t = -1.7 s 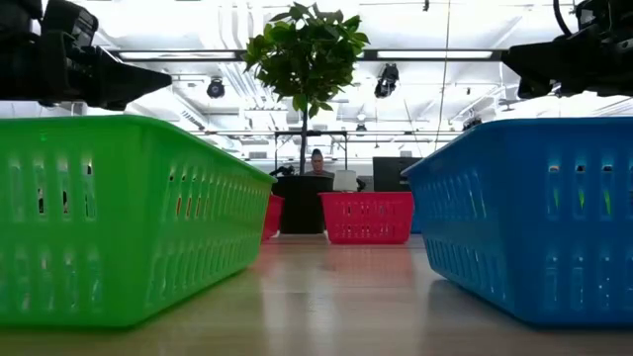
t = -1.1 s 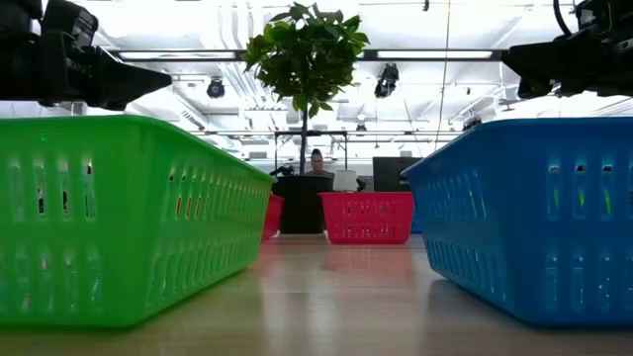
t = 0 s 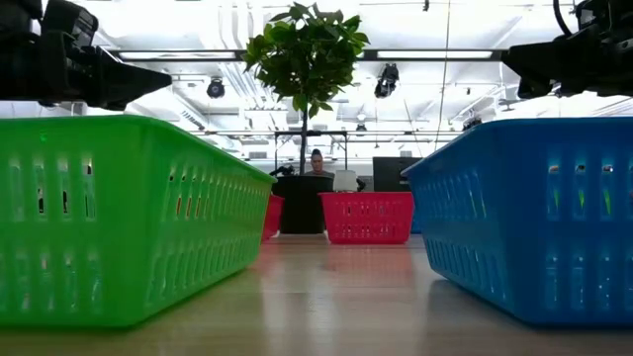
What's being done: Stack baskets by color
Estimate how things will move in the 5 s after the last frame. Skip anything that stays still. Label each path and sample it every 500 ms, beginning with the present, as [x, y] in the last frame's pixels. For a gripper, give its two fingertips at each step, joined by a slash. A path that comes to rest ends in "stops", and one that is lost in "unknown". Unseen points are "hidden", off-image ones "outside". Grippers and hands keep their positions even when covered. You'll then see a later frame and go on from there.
left gripper: [172, 79]/[168, 78] [171, 68]/[167, 69] [167, 42]/[164, 44] [165, 32]/[162, 35] [163, 15]/[160, 19] [164, 13]/[161, 17] [164, 12]/[161, 16] [166, 14]/[163, 18] [172, 22]/[169, 26] [185, 39]/[182, 42] [187, 35]/[184, 39]
right gripper: [502, 54]/[501, 58] [506, 49]/[500, 61] [497, 56]/[492, 70] [500, 26]/[494, 40] [479, 16]/[472, 28] [416, 22]/[411, 34] [369, 30]/[367, 42] [357, 31]/[354, 46] [362, 49]/[360, 64] [374, 158]/[382, 156] [386, 194]/[375, 186]

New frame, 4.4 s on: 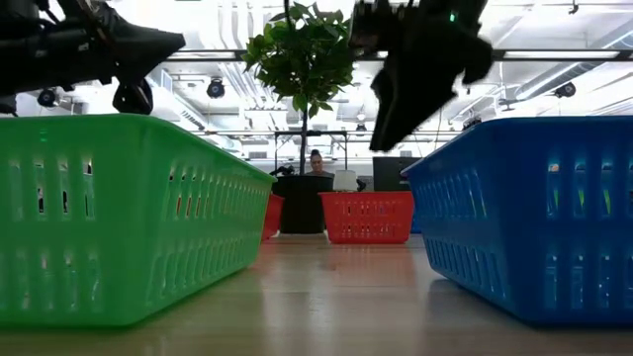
red plastic basket: [367, 218] [367, 218] [367, 218] [367, 218] [367, 218] [365, 214] [355, 186] [328, 138] [277, 116] [251, 133] [235, 157]
left gripper: [184, 40]/[181, 43] [187, 36]/[184, 40] [186, 34]/[184, 38] [186, 33]/[183, 37] [187, 33]/[184, 37] [187, 34]/[184, 38] [187, 34]/[184, 38] [186, 32]/[183, 36] [182, 22]/[179, 26] stops
right gripper: [372, 149]/[384, 149] [385, 192]/[374, 185] [389, 200]/[378, 192] [393, 209]/[383, 199] [394, 218]/[388, 210] [389, 214]/[387, 209] [380, 186]/[379, 182] [350, 135]/[352, 132] [295, 113]/[298, 110] [264, 127]/[267, 124] [244, 149]/[247, 146]

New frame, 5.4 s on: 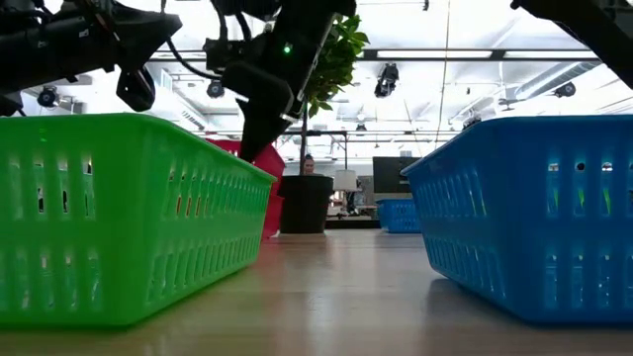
red plastic basket: [232, 175] [233, 207] [232, 215] stops
left gripper: [181, 21]/[178, 25] [181, 21]/[178, 25] [182, 23]/[179, 27] [187, 27]/[184, 31] [206, 27]/[202, 31] [215, 15]/[214, 16] [151, 90]/[198, 97] [135, 136]/[189, 140] [130, 176]/[182, 174] [129, 195]/[172, 191] [131, 207]/[158, 203]
right gripper: [243, 166]/[246, 163] [243, 180]/[251, 174] [254, 144]/[262, 140] [284, 96]/[290, 95] [372, 45]/[375, 51] [440, 21]/[441, 27] [462, 16]/[462, 23] [469, 18]/[468, 25] [471, 23]/[470, 29] [474, 30]/[473, 36] [477, 37]/[476, 43]

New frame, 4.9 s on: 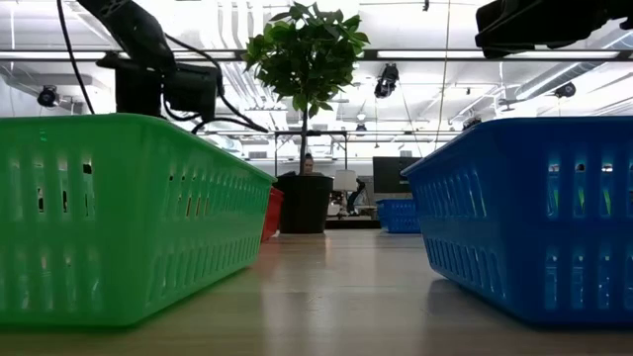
green plastic basket: hidden hidden hidden hidden [132, 111] [111, 67] [104, 52] [106, 49] [124, 58] [123, 80] [121, 125]
left gripper: [129, 206]/[163, 201] [137, 211]/[146, 207] [138, 200]/[143, 198] [138, 175]/[142, 173] [137, 106]/[142, 103] [118, 33]/[125, 30] [96, 9]/[103, 8] [81, 0]/[88, 0] [86, 0]/[93, 0] [82, 8]/[93, 8] [86, 47]/[113, 51]
right gripper: [477, 37]/[476, 43] [477, 37]/[476, 43] [477, 37]/[476, 43] [477, 37]/[476, 43] [485, 48]/[484, 53] [496, 49]/[495, 54] [499, 47]/[498, 53] [498, 43]/[497, 49] [493, 31]/[491, 37] [489, 41]/[489, 47] [489, 40]/[489, 47]

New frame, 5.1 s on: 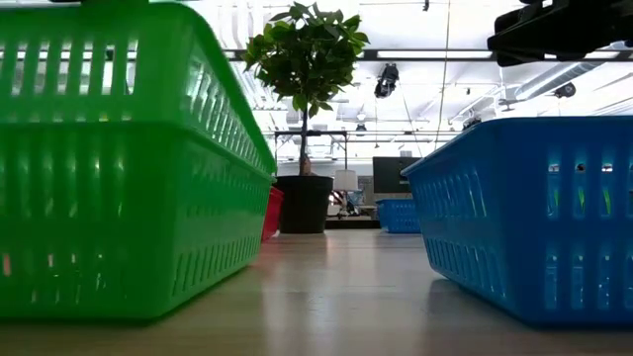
green plastic basket: [121, 133] [124, 198] stops
blue plastic basket: [414, 216] [414, 216] [414, 216] [414, 216] [414, 216] [414, 216] [414, 216] [414, 216] [414, 216] [417, 216] [423, 185]
left gripper: [87, 54]/[117, 59] [140, 36]/[156, 37] outside outside outside outside outside outside outside outside outside
right gripper: [489, 40]/[489, 46] [489, 39]/[489, 46] [489, 38]/[488, 44] [474, 64]/[473, 68] [460, 91]/[459, 91] [446, 121]/[443, 118] [437, 169]/[432, 164] [435, 194]/[428, 187] [434, 213]/[425, 205] [432, 212]/[429, 208] [440, 181]/[437, 177]

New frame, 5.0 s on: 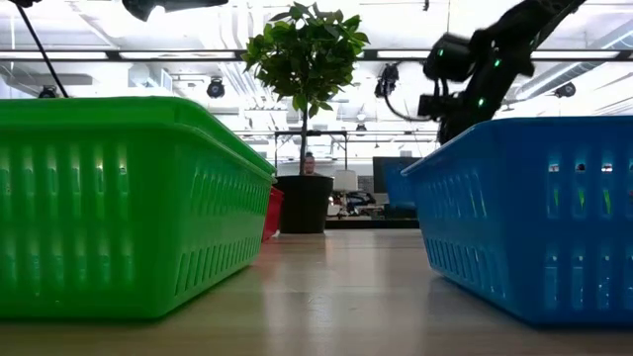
blue plastic basket: [423, 185] [430, 142] [436, 100] [443, 57] [500, 65] [521, 62] [549, 70] [543, 84] [541, 134] [544, 195] [544, 196]
right gripper: [440, 181]/[437, 177] [450, 129]/[447, 124] [459, 76]/[457, 72] [469, 24]/[467, 19] [544, 0]/[539, 0] [564, 0]/[559, 0] outside outside outside outside outside

